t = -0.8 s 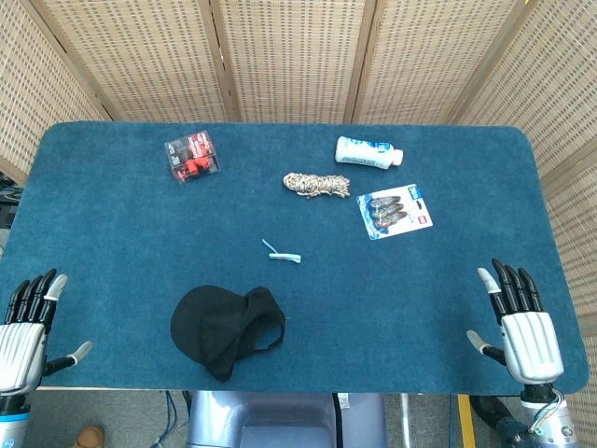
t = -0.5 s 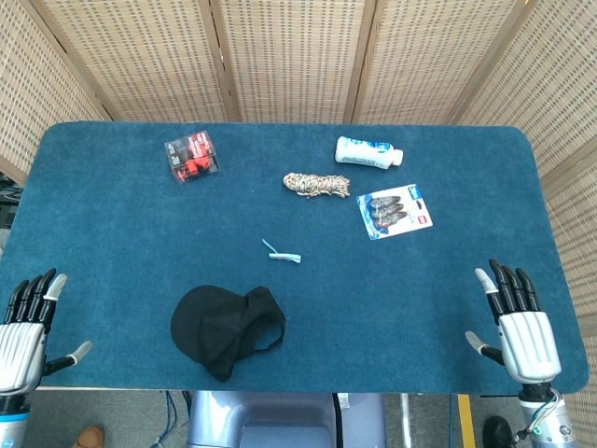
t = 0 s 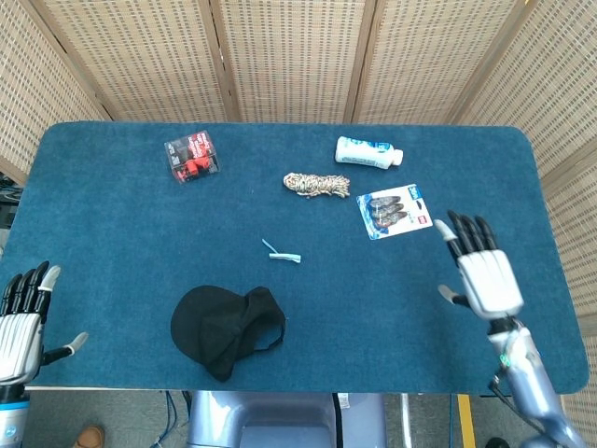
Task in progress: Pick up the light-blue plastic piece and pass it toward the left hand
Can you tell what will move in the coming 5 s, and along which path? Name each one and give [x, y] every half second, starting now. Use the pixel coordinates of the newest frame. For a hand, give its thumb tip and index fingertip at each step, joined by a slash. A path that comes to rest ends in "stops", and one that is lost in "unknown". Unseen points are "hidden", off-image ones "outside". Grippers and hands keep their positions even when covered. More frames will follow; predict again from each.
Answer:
light-blue plastic piece: [285, 257] [285, 257] [285, 257] [285, 257] [284, 256] [283, 256] [279, 257] [277, 247] [285, 242] [291, 239] [293, 240]
thin light-blue strip: [270, 246] [270, 246] [270, 246] [270, 246] [270, 246] [269, 248] [264, 249] [263, 241] [270, 234] [275, 231] [277, 232]
left robot hand: [86, 335]/[58, 268] [81, 322]/[50, 256] [79, 320]/[48, 255] [78, 319]/[46, 254] [78, 319]/[47, 254] [77, 319]/[47, 254] [78, 319]/[49, 254] [124, 258]/[118, 190] [193, 245]/[200, 200] [244, 235]/[256, 207] [262, 231]/[271, 211]
right robot hand: [440, 287]/[437, 222] [338, 258]/[326, 219] [315, 262]/[305, 232] [298, 266]/[289, 242] [297, 264]/[290, 245] [295, 261]/[289, 246] [291, 259]/[285, 245] [290, 249]/[284, 233] [298, 244]/[292, 228] [304, 241]/[299, 225] [307, 242]/[301, 226]

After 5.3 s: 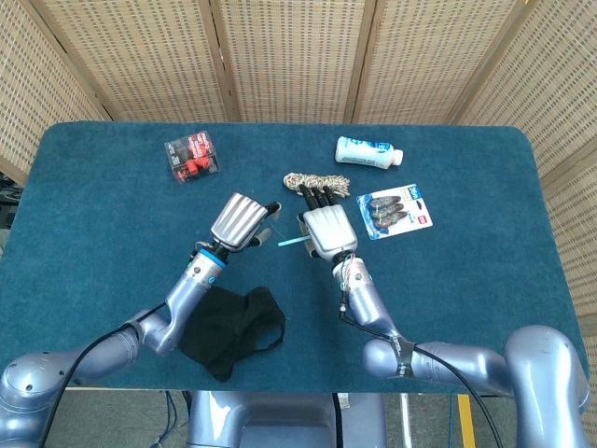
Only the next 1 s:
light-blue plastic piece: [294, 241] [297, 240] [313, 233]
thin light-blue strip: [278, 232] [282, 231] [255, 225]
left robot hand: [270, 231]/[278, 213] [276, 229]/[281, 219] [248, 225]/[251, 218]
right robot hand: [308, 243]/[302, 227] [311, 242]/[306, 226] [326, 235]/[321, 220]

